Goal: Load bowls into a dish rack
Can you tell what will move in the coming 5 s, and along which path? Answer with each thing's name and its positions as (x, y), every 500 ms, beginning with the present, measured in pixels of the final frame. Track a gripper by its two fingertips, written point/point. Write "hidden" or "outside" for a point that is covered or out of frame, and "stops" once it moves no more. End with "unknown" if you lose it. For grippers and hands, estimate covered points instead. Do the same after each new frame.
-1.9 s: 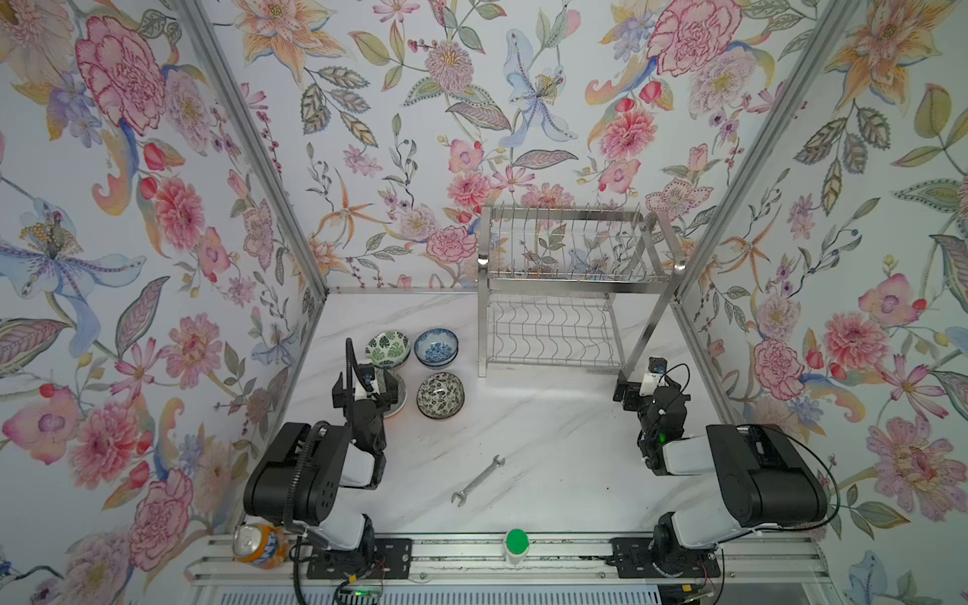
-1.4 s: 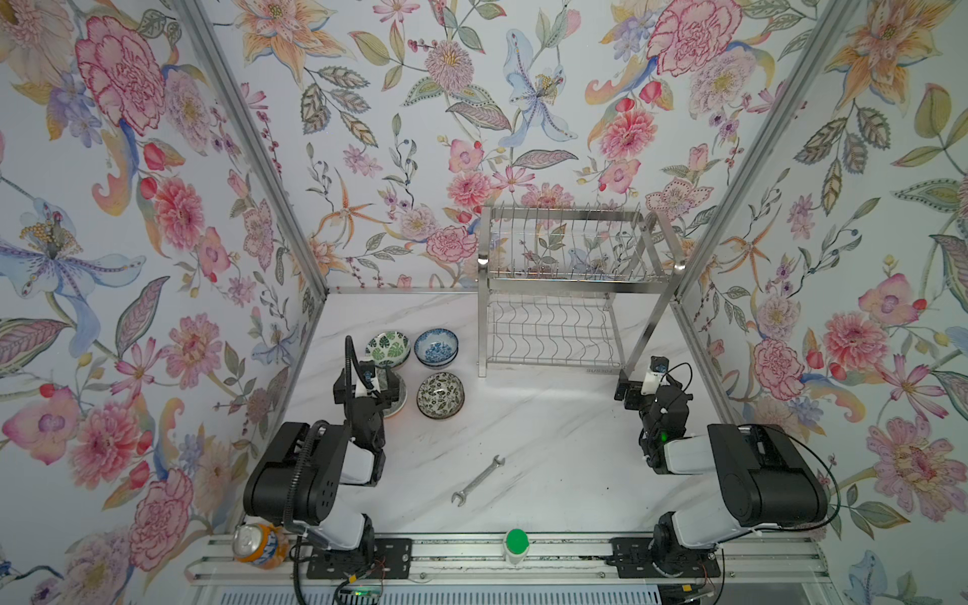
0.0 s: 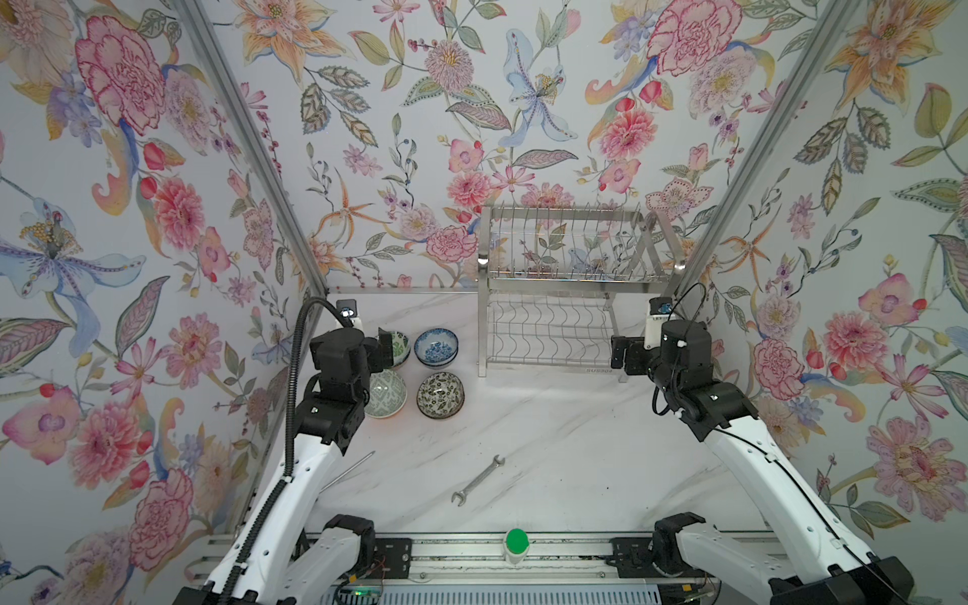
pale green patterned bowl: (381, 393) (381, 393) (381, 393) (381, 393) (381, 393) (381, 388) (379, 387) (372, 372) (434, 357) (492, 362) (510, 362)
robot's left gripper: (332, 335)/(381, 332) (329, 372)/(373, 368) (332, 386)/(367, 380) (347, 393)/(366, 390) (352, 393)/(364, 391) (357, 393)/(361, 392) (356, 389)/(359, 389) (347, 373)/(349, 372) (412, 342)/(414, 342) (473, 353)/(475, 354) (494, 348)/(496, 349)
robot's right gripper: (613, 339)/(658, 337) (614, 348)/(659, 349) (612, 352)/(655, 353) (612, 351)/(656, 351) (612, 351)/(656, 351) (613, 351)/(656, 351) (611, 350)/(653, 350) (610, 349)/(652, 349) (569, 346)/(605, 344) (522, 359)/(551, 356) (526, 364)/(540, 363)

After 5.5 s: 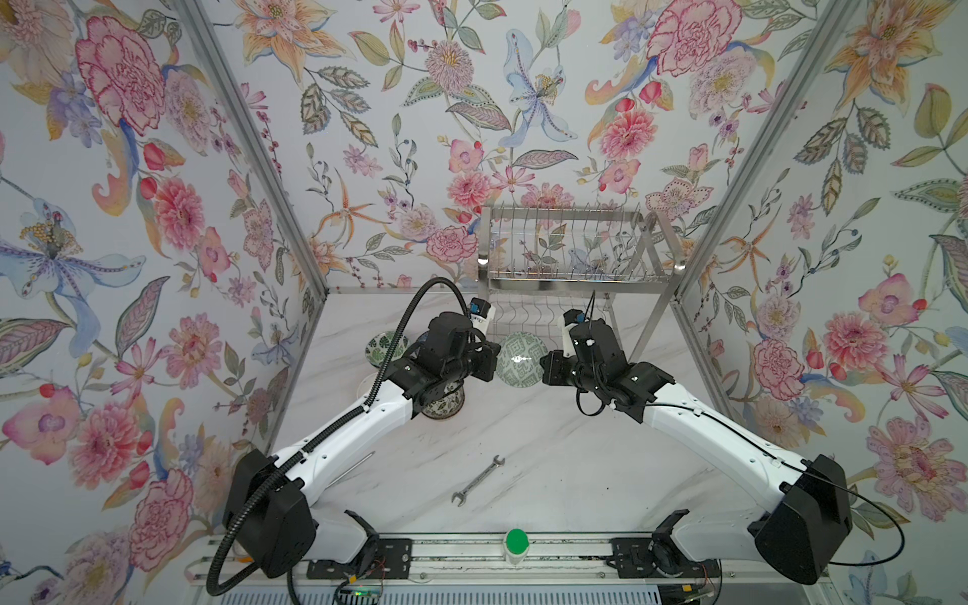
pale green patterned bowl: (520, 360) (543, 369) (565, 357) (584, 340) (584, 329) (587, 317) (592, 311) stops
robot's left gripper: (498, 348)/(501, 349) (418, 322)/(460, 329) (391, 341)/(433, 344) (396, 338)/(437, 343) stops
robot's right gripper: (541, 361)/(542, 361) (563, 364)/(564, 364) (583, 343)/(584, 342) (589, 321)/(590, 320) (589, 317)/(590, 315) (593, 300)/(594, 300) (599, 295)/(599, 294) stops

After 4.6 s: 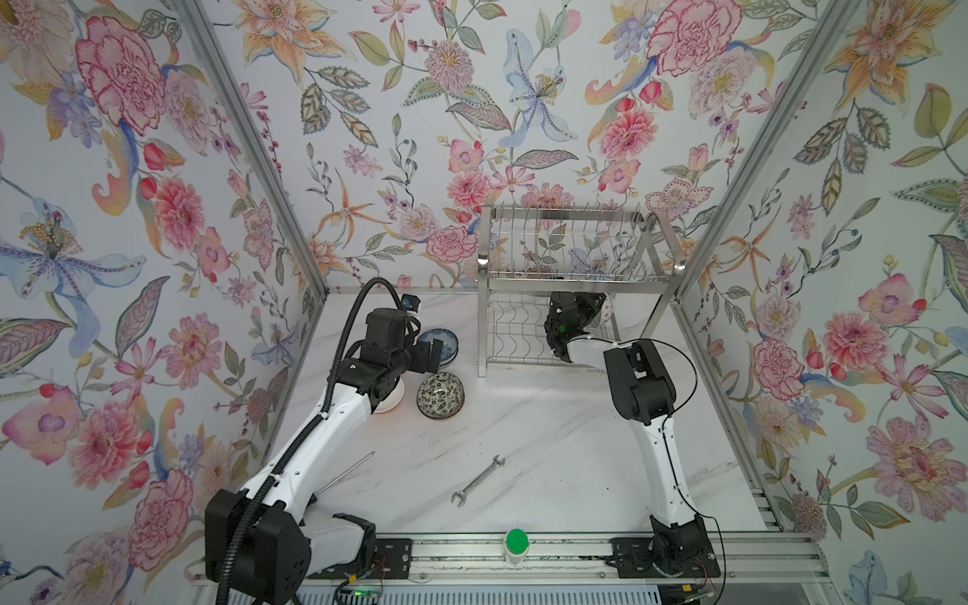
orange bowl with white interior: (381, 393) (381, 393) (381, 393) (381, 393) (381, 393) (381, 393) (381, 393) (383, 393) (390, 394) (386, 385) (442, 359)
robot's left gripper: (401, 337)/(441, 345) (402, 337)/(441, 346) (402, 338)/(442, 347) (395, 338)/(436, 346) (387, 345)/(429, 349) (344, 383)/(385, 371) (349, 413)/(385, 393) (355, 421)/(382, 403) (369, 403)/(372, 401) (358, 388)/(361, 387) (429, 358)/(432, 359)
robot's right gripper: (602, 297)/(604, 294) (595, 302)/(608, 287) (573, 309)/(590, 288) (564, 330)/(582, 307) (546, 354)/(579, 328) (542, 379)/(580, 358) (558, 364)/(597, 354) (562, 360)/(601, 355) (563, 360)/(602, 355) (557, 362)/(595, 357) (536, 355)/(569, 348)

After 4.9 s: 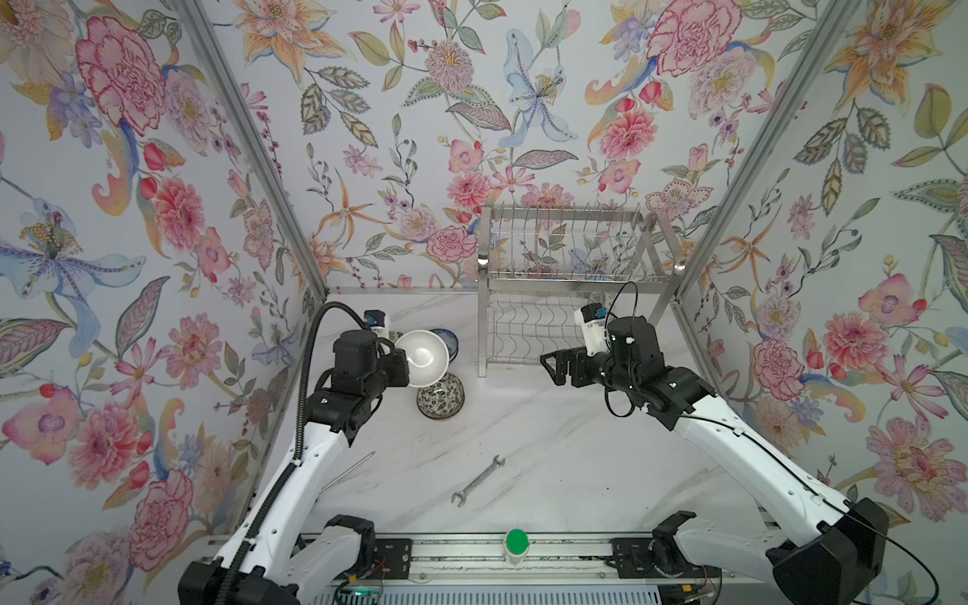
orange bowl with white interior: (420, 358) (502, 360) (523, 354) (531, 360) (543, 366) (553, 346) (566, 319) (566, 310) (576, 302) stops
robot's left gripper: (401, 353)/(404, 353) (485, 349)/(488, 350) (506, 343)/(509, 344) (506, 343)/(524, 350) (431, 321)/(473, 332) (405, 328)/(448, 335) stops
robot's right gripper: (541, 359)/(575, 352) (520, 358)/(552, 350) (531, 357)/(547, 355) (545, 356)/(549, 355) (560, 358)/(564, 357) (565, 329)/(568, 327) (572, 303)/(573, 300) (569, 295)/(570, 293) (582, 289)/(583, 286) stops

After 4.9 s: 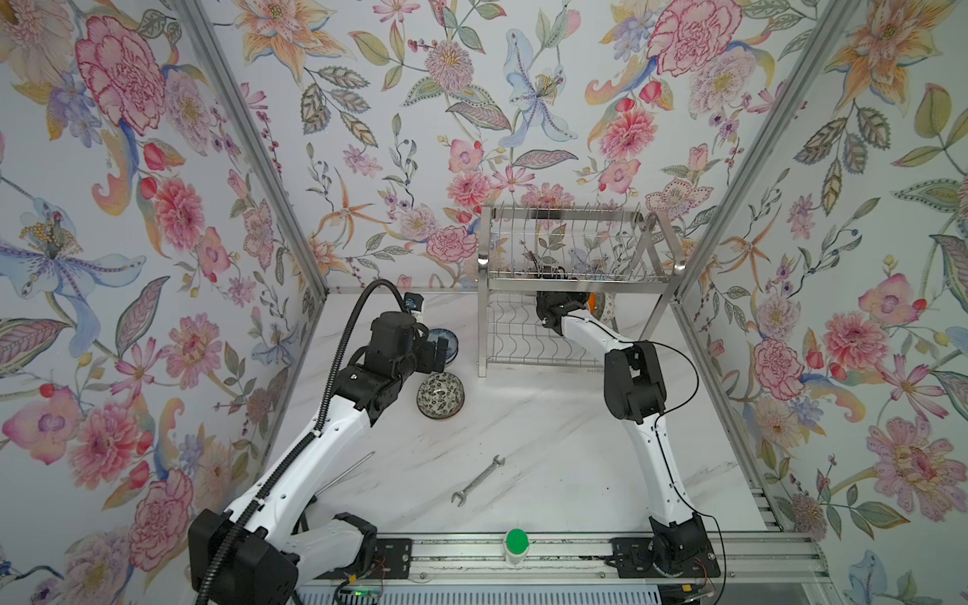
robot's left gripper: (401, 333)/(443, 341) (401, 333)/(443, 341) (401, 333)/(443, 341) (403, 334)/(445, 342) (403, 335)/(445, 344) (403, 337)/(445, 345) (402, 350)/(443, 357) (402, 372)/(441, 376) (409, 383)/(434, 386) (418, 389)/(427, 390) (420, 388)/(421, 388)
robot's right gripper: (588, 289)/(590, 287) (585, 291)/(589, 286) (581, 295)/(590, 285) (575, 306)/(595, 284) (557, 310)/(576, 286) (535, 336)/(553, 308) (534, 367)/(557, 337) (523, 376)/(554, 348) (526, 375)/(561, 354) stops

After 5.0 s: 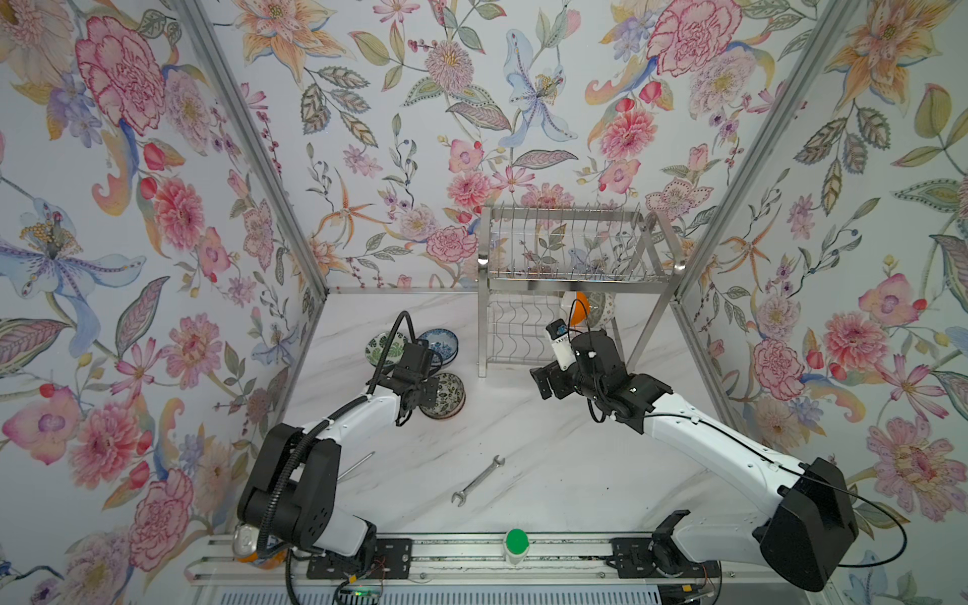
robot's left gripper: (420, 388)/(421, 388) (411, 386)/(428, 388) (412, 397)/(448, 391) (419, 401)/(456, 395) (438, 392)/(475, 393) (427, 394)/(464, 398) (427, 396)/(464, 400) (419, 384)/(458, 389) (396, 396)/(432, 397) (409, 396)/(428, 396) (417, 393)/(421, 393)

